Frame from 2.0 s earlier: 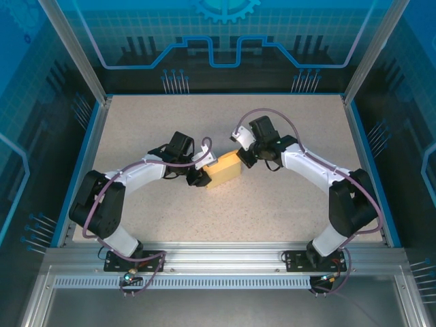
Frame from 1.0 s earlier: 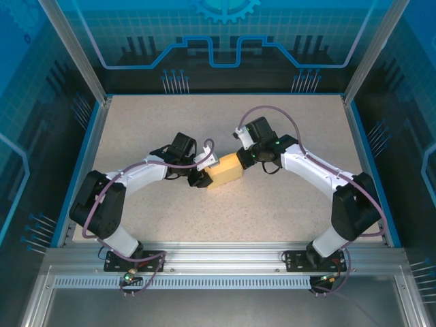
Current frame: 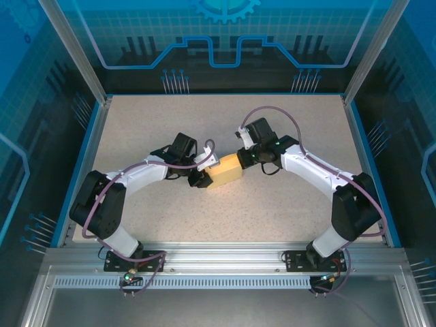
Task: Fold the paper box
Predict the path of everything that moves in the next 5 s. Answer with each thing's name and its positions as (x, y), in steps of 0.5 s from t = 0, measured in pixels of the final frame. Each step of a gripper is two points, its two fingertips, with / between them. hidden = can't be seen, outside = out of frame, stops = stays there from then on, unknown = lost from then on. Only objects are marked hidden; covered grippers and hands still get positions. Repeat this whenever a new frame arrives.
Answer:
robot's left gripper: (207, 172)/(211, 181) (207, 171)/(211, 180) (207, 171)/(211, 180) (207, 170)/(211, 180) (205, 166)/(212, 180) (198, 162)/(208, 173) (199, 173)/(205, 178) (201, 173)/(204, 176) (202, 172)/(203, 173) (204, 171)/(204, 172) (206, 170)/(206, 170)

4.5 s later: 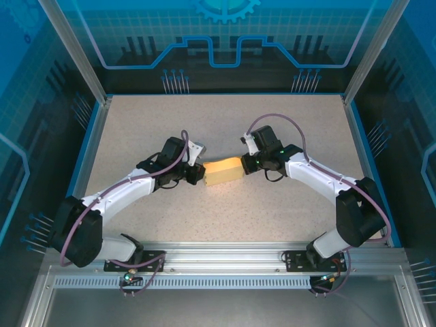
robot's left gripper: (204, 171)/(204, 172) (206, 170)/(206, 170) (207, 169)/(207, 169) (203, 173)/(207, 174) (197, 168)/(207, 171) (204, 155)/(214, 159) (211, 162)/(219, 166) (212, 163)/(220, 168) (209, 161)/(219, 167) (195, 166)/(208, 169) (199, 171)/(207, 171)
robot's right gripper: (244, 162)/(244, 162) (245, 162)/(245, 162) (245, 161)/(245, 161) (243, 162)/(243, 162) (243, 162)/(243, 162) (243, 162)/(243, 162) (243, 163)/(246, 162) (241, 158)/(249, 155) (238, 159)/(244, 157) stops

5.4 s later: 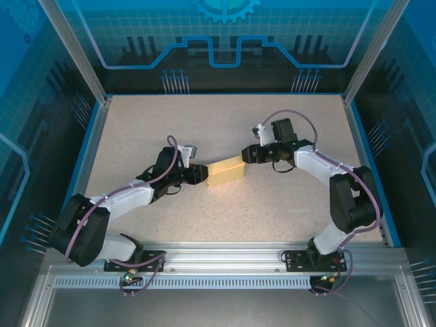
yellow paper box: (225, 172) (225, 172) (225, 172) (227, 172) (226, 172) (227, 163) (224, 146) (224, 154) (224, 159) stops
robot's left gripper: (200, 171)/(208, 171) (200, 171)/(208, 171) (200, 171)/(208, 171) (198, 171)/(209, 172) (203, 170)/(212, 170) (205, 163)/(214, 161) (204, 142)/(214, 141) (204, 157)/(214, 156) (204, 163)/(215, 162) (186, 146)/(202, 148) (153, 149)/(178, 150)
robot's right gripper: (241, 156)/(248, 155) (242, 160)/(245, 160) (242, 161)/(246, 160) (243, 156)/(251, 156) (237, 163)/(245, 162) (236, 153)/(244, 152) (235, 141)/(243, 141) (236, 154)/(244, 153) (238, 163)/(247, 162) (255, 148)/(269, 144) (275, 149)/(301, 144)

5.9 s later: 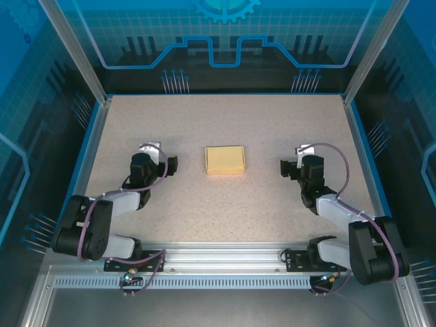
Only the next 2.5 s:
robot's right gripper: (287, 160)/(311, 158) (285, 155)/(309, 153) (282, 155)/(305, 153) stops

